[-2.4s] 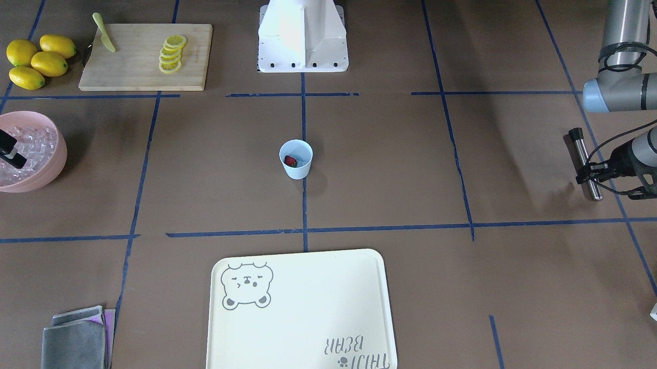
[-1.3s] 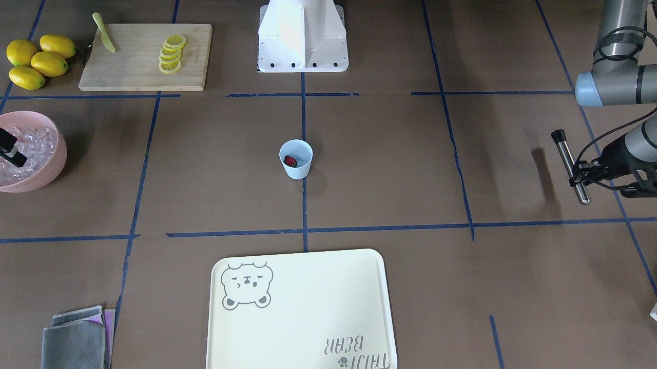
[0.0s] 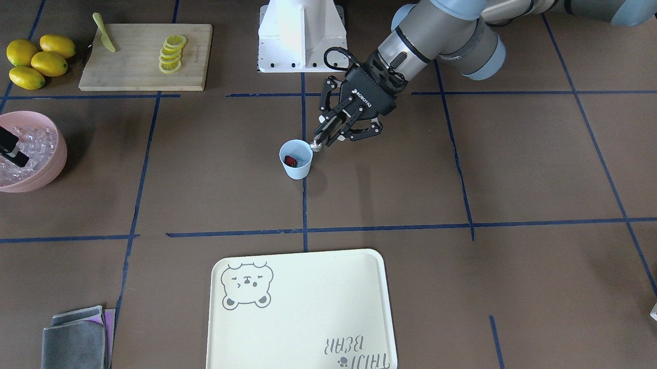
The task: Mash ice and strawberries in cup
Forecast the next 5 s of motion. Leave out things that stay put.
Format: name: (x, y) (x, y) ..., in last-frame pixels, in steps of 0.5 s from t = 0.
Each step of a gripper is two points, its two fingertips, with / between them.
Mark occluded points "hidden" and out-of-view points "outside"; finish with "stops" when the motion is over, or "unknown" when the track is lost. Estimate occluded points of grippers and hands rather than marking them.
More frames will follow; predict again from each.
steel muddler with black tip: (325, 134) (301, 132) (277, 130) (282, 130) (286, 130) (287, 133) (289, 136) (288, 133) (285, 126) (291, 113) (304, 97)
robot's left gripper: (326, 144)/(316, 135) (281, 135)/(270, 125) (277, 128)/(266, 119) (282, 126)/(272, 119) (283, 127)/(273, 120) (285, 133)/(276, 126) (286, 133)/(277, 126) (287, 133)/(278, 127) (284, 127)/(274, 120) (281, 110)/(270, 103) (298, 91)/(286, 85)

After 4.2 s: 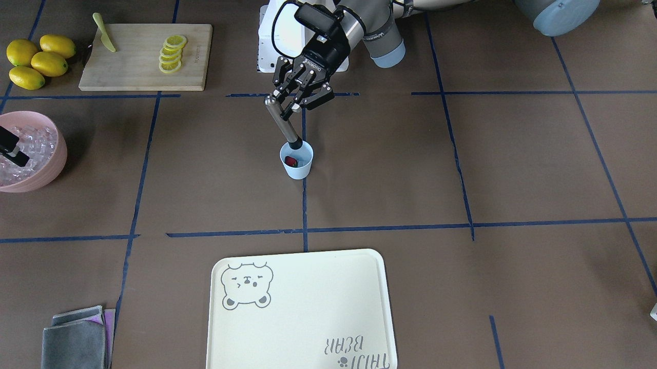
steel muddler with black tip: (283, 123) (296, 107) (325, 107) (392, 140) (476, 157) (529, 162) (551, 154) (573, 147) (579, 147) (579, 151) (578, 155)
robot's left gripper: (280, 120)/(270, 113) (283, 95)/(272, 89) (321, 104)/(310, 99) (390, 144)/(377, 140) (473, 168)/(461, 164) (560, 167)/(548, 165) (587, 155)/(575, 156) (589, 159)/(578, 160) (589, 165)/(578, 166) (589, 169)/(578, 170) (588, 171)/(576, 172)

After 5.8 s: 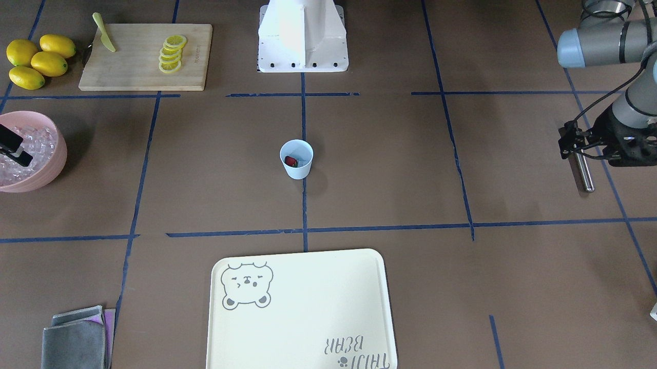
robot's left gripper: (604, 154)/(565, 155) outside/(614, 109) outside outside outside outside outside/(656, 113) outside/(656, 114) outside/(649, 114) stops
robot's right gripper: (27, 166)/outside outside outside outside outside outside outside outside outside outside outside

